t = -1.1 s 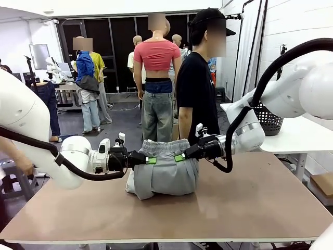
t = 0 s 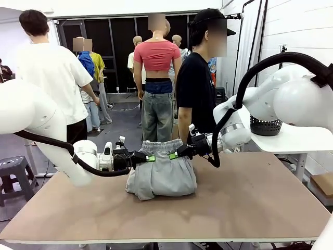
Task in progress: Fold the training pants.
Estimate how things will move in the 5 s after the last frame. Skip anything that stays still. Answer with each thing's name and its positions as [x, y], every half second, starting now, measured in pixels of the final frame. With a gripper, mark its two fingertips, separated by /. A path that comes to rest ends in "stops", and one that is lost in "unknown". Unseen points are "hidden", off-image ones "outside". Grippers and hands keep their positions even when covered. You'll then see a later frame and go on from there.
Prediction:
gray training pants: [162, 170] [161, 170] [161, 169] [161, 170] [161, 171] [161, 172] [160, 173] [159, 176] [150, 175] [147, 176] [147, 177]
robot's left gripper: [155, 160]/[155, 160] [156, 157]/[156, 158] [155, 156]/[155, 157] [155, 159]/[155, 160] [155, 161]/[155, 163] [156, 162]/[155, 163] [151, 159]/[149, 165] [139, 153]/[135, 165] [125, 141]/[118, 155] [127, 145]/[118, 158] [127, 148]/[118, 161]
robot's right gripper: [170, 159]/[169, 158] [170, 157]/[169, 156] [168, 156]/[168, 156] [169, 158]/[168, 158] [169, 162]/[168, 160] [169, 163]/[169, 162] [177, 164]/[173, 157] [191, 158]/[182, 148] [199, 150]/[187, 141] stops

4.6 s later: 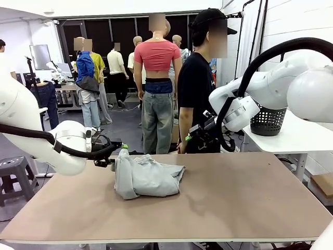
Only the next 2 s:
robot's left gripper: [127, 148]/[118, 161] [128, 147]/[118, 161] [125, 147]/[113, 159] [119, 158]/[103, 168] [123, 154]/[106, 164]

